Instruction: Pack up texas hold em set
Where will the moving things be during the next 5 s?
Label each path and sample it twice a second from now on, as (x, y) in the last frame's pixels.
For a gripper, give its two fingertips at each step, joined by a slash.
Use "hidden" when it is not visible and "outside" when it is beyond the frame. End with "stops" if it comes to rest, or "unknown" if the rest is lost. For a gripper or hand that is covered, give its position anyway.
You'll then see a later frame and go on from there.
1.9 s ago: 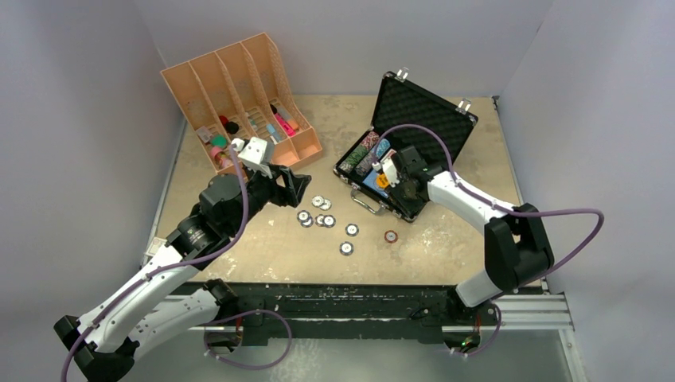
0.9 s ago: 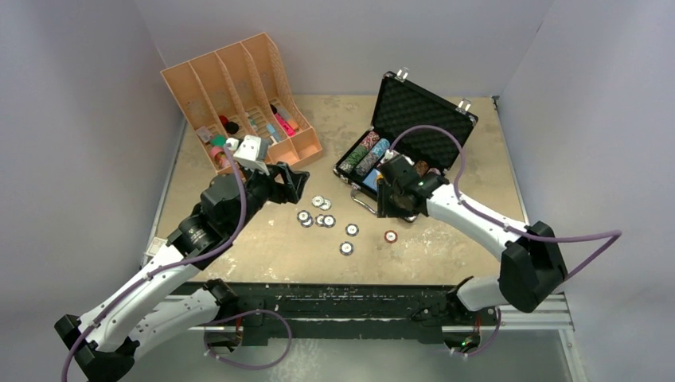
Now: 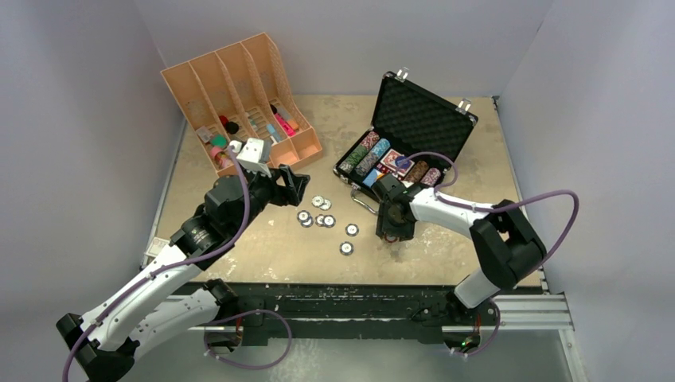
orange-brown poker chip: (390, 236) (389, 235) (387, 234) (386, 232) (386, 232) (386, 232) (384, 228) (372, 219) (364, 213) (361, 207) (353, 189)
robot's left gripper: (283, 169)/(308, 175) (284, 169)/(308, 176) (284, 170)/(309, 176) (284, 170)/(309, 176) (284, 170)/(309, 176) (285, 170)/(310, 176) (314, 202)/(335, 204) (347, 218)/(362, 219) (358, 211)/(363, 211) (362, 208)/(363, 208) (352, 190)/(352, 190)
robot's right gripper: (383, 236)/(399, 238) (384, 234)/(395, 236) (381, 232)/(395, 233) (381, 229)/(393, 230) (380, 229)/(395, 230) (381, 230)/(391, 230) (380, 224)/(391, 226) (366, 214)/(376, 217) (360, 207)/(369, 211) (358, 202)/(371, 207) (367, 170)/(375, 165)

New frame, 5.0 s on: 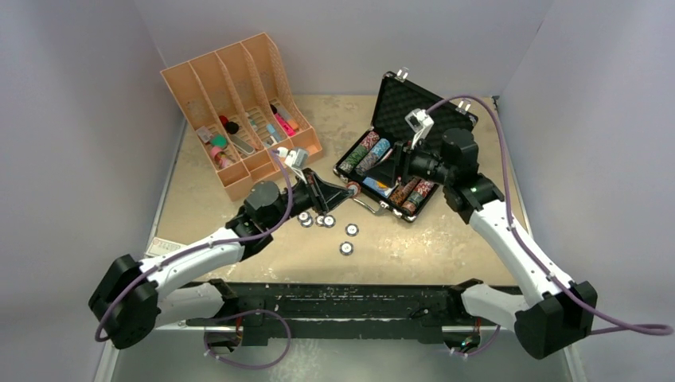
robot's left gripper: (352, 190)/(352, 191) (356, 193)/(357, 193) (356, 191)/(357, 191) (344, 180)/(354, 186) (277, 164)/(298, 163) (272, 170)/(295, 168) (271, 170)/(294, 168) stops
robot's right gripper: (367, 171)/(376, 165) (360, 183)/(362, 171) (359, 185)/(359, 181) (357, 181)/(357, 181) (396, 172)/(396, 172) (402, 203)/(402, 203) (406, 207)/(406, 207) (406, 206)/(406, 206) (406, 204)/(406, 204) (405, 208)/(412, 202) (394, 174)/(400, 171)

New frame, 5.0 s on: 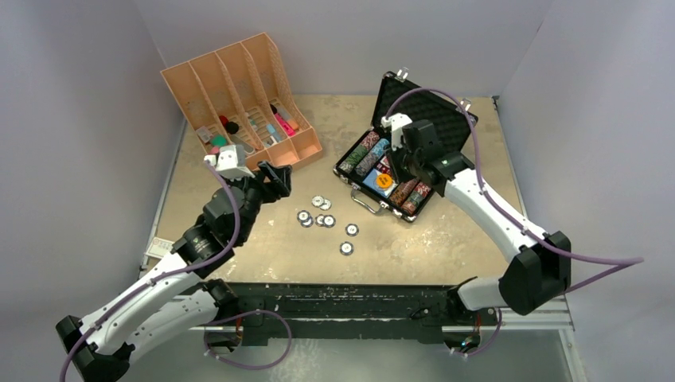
dark green poker chip: (346, 248) (346, 248) (345, 249) (345, 245) (342, 211) (334, 188) (334, 187) (337, 189) (341, 192) (340, 196) (342, 171)
robot's left gripper: (266, 169)/(289, 165) (257, 170)/(280, 164) (251, 171)/(274, 165) (252, 172)/(277, 165) (273, 181)/(298, 177) (315, 187)/(332, 187) (332, 184)/(333, 184) (338, 187)/(339, 188) (343, 193)/(344, 194) (342, 199)/(343, 200) (308, 177)/(325, 186)
robot's right gripper: (391, 172)/(397, 169) (333, 221)/(351, 214) (336, 246)/(354, 238) (340, 247)/(348, 244) (337, 208)/(346, 207) (333, 179)/(341, 181) (329, 175)/(337, 178) (338, 169)/(351, 162) (344, 191)/(345, 176) (341, 193)/(341, 193) (343, 167)/(343, 167)

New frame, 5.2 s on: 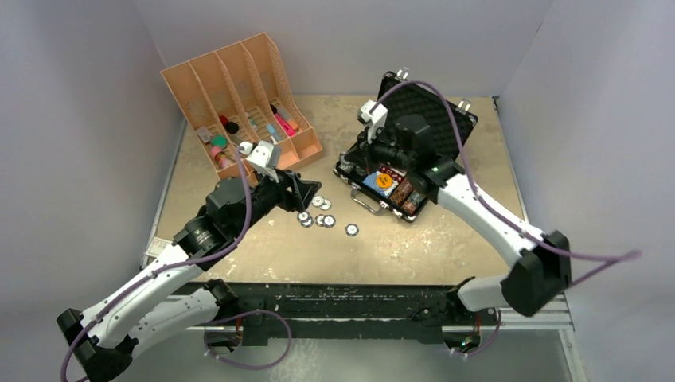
blue and white poker chip: (351, 229) (351, 229) (351, 229) (351, 229) (351, 229) (351, 229) (351, 229) (351, 229) (351, 228) (338, 222) (329, 221)
robot's left gripper: (301, 174)/(320, 182) (300, 173)/(319, 182) (300, 173)/(319, 181) (299, 173)/(319, 181) (296, 173)/(316, 179) (281, 179)/(306, 178) (270, 179)/(295, 177) (266, 179)/(291, 176) (265, 179)/(290, 175) (260, 178)/(285, 173) (260, 178)/(285, 173)
robot's right gripper: (347, 155)/(347, 155) (356, 165)/(356, 165) (358, 167)/(359, 167) (359, 167)/(364, 164) (358, 165)/(365, 162) (342, 202)/(359, 196) (342, 230)/(360, 225) (346, 230)/(359, 226) (347, 228)/(357, 225) (330, 214)/(340, 211) (326, 218)/(336, 214)

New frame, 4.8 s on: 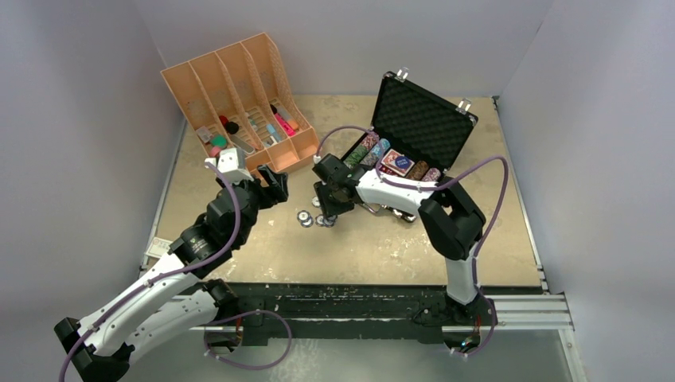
robot's left gripper: (260, 178)/(285, 173) (259, 178)/(285, 173) (259, 178)/(284, 173) (259, 178)/(284, 173) (256, 178)/(281, 173) (252, 178)/(278, 172) (252, 178)/(277, 172) (251, 178)/(276, 171) (250, 178)/(275, 172) (236, 170)/(263, 162) (222, 165)/(249, 155)
robot's right gripper: (326, 216)/(337, 212) (323, 219)/(337, 214) (321, 223)/(336, 216) (325, 221)/(334, 216) (323, 218)/(332, 213) (320, 217)/(329, 213) (316, 221)/(329, 215) (314, 223)/(328, 216) (318, 223)/(328, 218) (317, 225)/(334, 216) (295, 206)/(309, 199)

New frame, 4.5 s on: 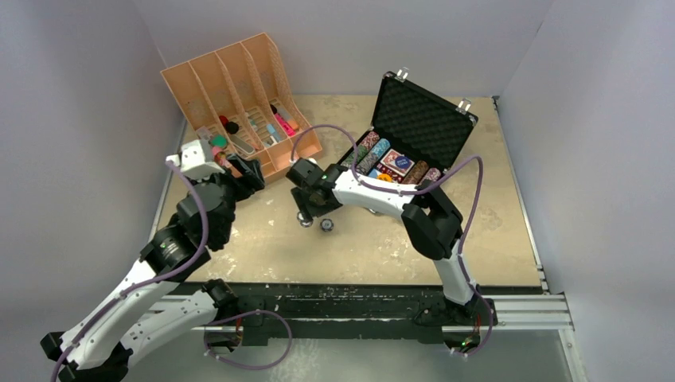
blue and white poker chip: (303, 215) (304, 217) (306, 218) (307, 219) (308, 218) (309, 216) (310, 215) hidden (320, 191) (321, 184) (328, 178)
blue and white poker chip: (307, 222) (307, 222) (307, 222) (307, 221) (308, 219) (309, 218) (310, 216) hidden (320, 191) (321, 184) (328, 178)
robot's left gripper: (231, 167)/(257, 158) (222, 165)/(249, 155) (223, 165)/(250, 155) (225, 167)/(252, 158) (225, 168)/(252, 159) (225, 168)/(252, 159) (241, 189)/(265, 177) (295, 201)/(317, 196) (315, 192)/(324, 189) (319, 186)/(320, 185) (326, 174)/(327, 174)
robot's right gripper: (311, 218)/(328, 209) (297, 208)/(309, 202) (298, 211)/(307, 206) (298, 218)/(311, 211) (299, 225)/(312, 215) (301, 223)/(309, 218) (307, 196)/(317, 193) (325, 186)/(335, 186) (318, 185)/(327, 187) (318, 183)/(326, 185) (338, 157)/(353, 151)

